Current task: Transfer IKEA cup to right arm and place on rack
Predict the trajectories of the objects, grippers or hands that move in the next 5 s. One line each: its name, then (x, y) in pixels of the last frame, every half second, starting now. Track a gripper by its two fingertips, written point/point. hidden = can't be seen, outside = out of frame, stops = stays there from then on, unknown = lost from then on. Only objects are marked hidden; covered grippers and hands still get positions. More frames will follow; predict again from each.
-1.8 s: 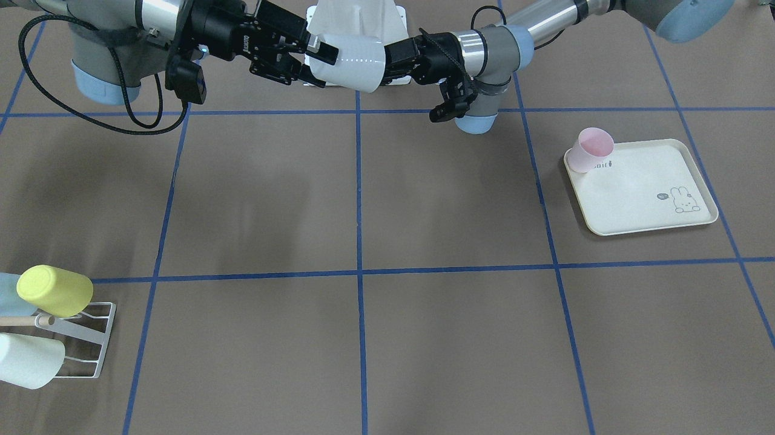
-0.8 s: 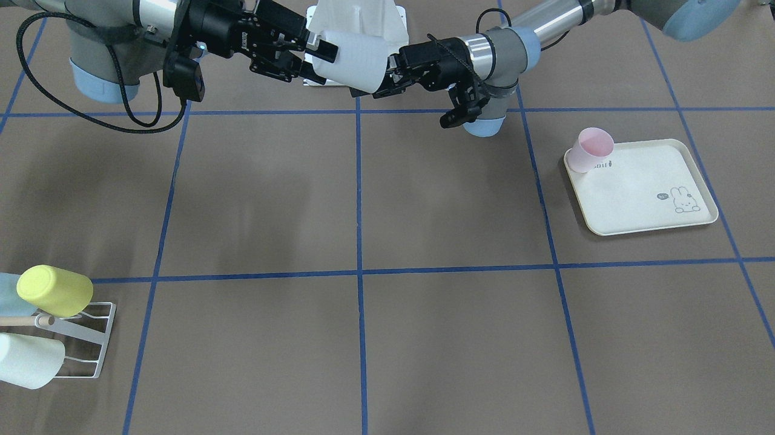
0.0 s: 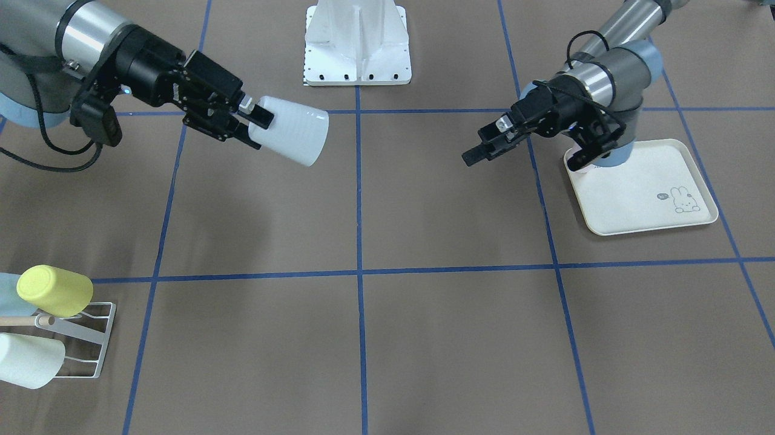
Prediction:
pale grey-white cup: (291, 130) (165, 230) hidden hidden hidden hidden hidden hidden hidden hidden hidden
robot's left gripper: (467, 162)/(483, 140) (564, 219)/(559, 202) (640, 253)/(617, 242) (699, 262)/(663, 256) (707, 252)/(670, 247) (707, 250)/(670, 244) (706, 249)/(668, 244) (705, 249)/(667, 243) (704, 248)/(666, 242) (706, 246)/(668, 241) (704, 207)/(664, 208)
robot's right gripper: (272, 124)/(264, 143) (149, 220)/(138, 234) (37, 273)/(13, 283) outside outside outside outside outside outside outside outside

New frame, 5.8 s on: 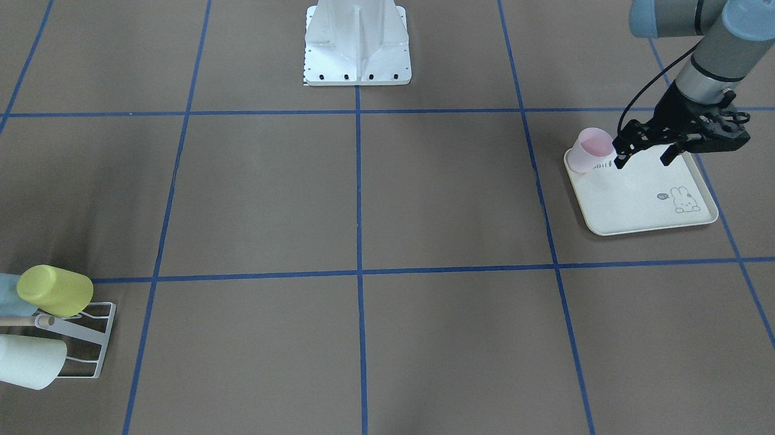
pink cup: (591, 150) (591, 150) (591, 150) (586, 146) (580, 142) (574, 137) (536, 145) (483, 159) (445, 165) (428, 148) (403, 104)
robot's left gripper: (643, 160)/(601, 161) (634, 147)/(595, 147) (625, 144)/(591, 145) (602, 140)/(595, 140) (604, 131)/(603, 131) (596, 136)/(595, 135) (536, 139)/(534, 139) (491, 150)/(489, 150) (453, 172)/(452, 172) (431, 152)/(431, 151) (389, 88)/(390, 88)
robot's right gripper: outside (13, 318)/outside (27, 310)/outside (28, 309)/outside (31, 308)/outside (80, 287)/(33, 287) (202, 217)/(157, 224) (284, 168)/(250, 182) (313, 126)/(287, 147) (323, 93)/(307, 116) (329, 79)/(321, 101)

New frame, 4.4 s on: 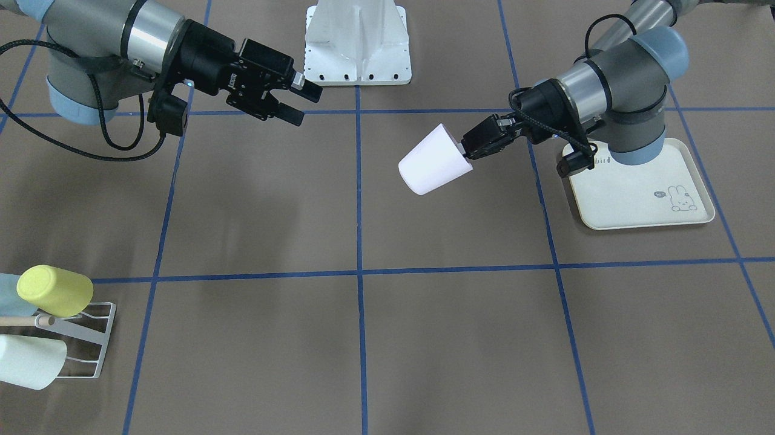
pink cup: (435, 161) (410, 117) (385, 73) (374, 65) (369, 67) (366, 67) (364, 68) (364, 68) (364, 68) (326, 104) (257, 165)
robot's left gripper: (441, 164)/(441, 163) (398, 106)/(398, 105) (378, 70)/(378, 69) (369, 72)/(370, 71) (366, 77)/(367, 76) (363, 75)/(364, 75) (362, 75)/(362, 74) (362, 74)/(362, 74) (362, 75)/(362, 74) (363, 79)/(372, 68) (397, 100)/(413, 79)
robot's right gripper: (320, 99)/(302, 122) (328, 84)/(318, 106) (332, 69)/(327, 91) (342, 62)/(337, 84) (348, 58)/(341, 81) (351, 58)/(343, 82) (351, 64)/(343, 87) (353, 64)/(345, 86) (356, 65)/(349, 84) (355, 67)/(349, 84) (312, 94)/(309, 112)

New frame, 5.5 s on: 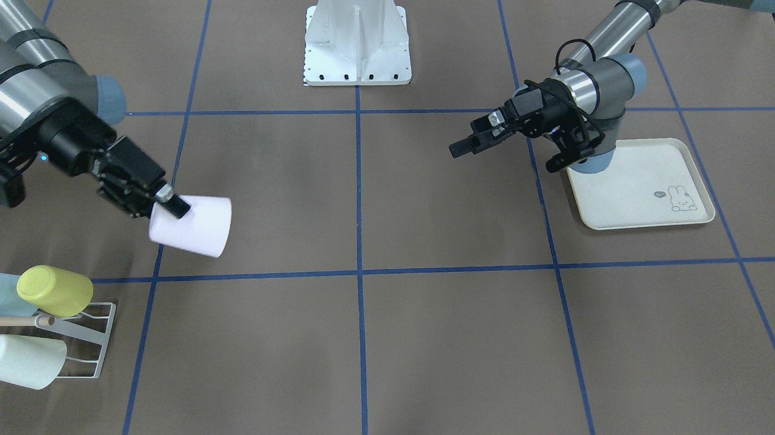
robot's left gripper: (454, 154)/(474, 132) (498, 210)/(509, 191) (535, 249)/(522, 232) (574, 264)/(552, 249) (576, 264)/(554, 249) (577, 263)/(554, 249) (577, 263)/(555, 249) (577, 264)/(555, 250) (628, 272)/(599, 260) (766, 275)/(721, 264) outside
robot's right gripper: (186, 214)/(176, 228) (9, 341)/outside outside outside outside outside outside outside outside outside outside

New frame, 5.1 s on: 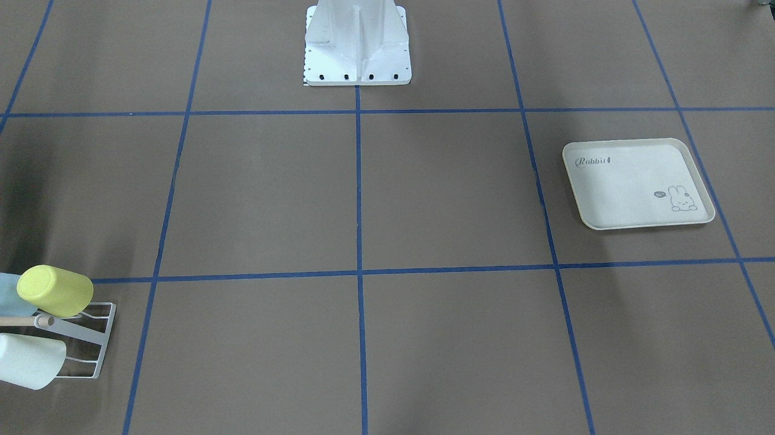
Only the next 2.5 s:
robot's left gripper: outside outside outside outside outside/(773, 146) outside/(772, 145)

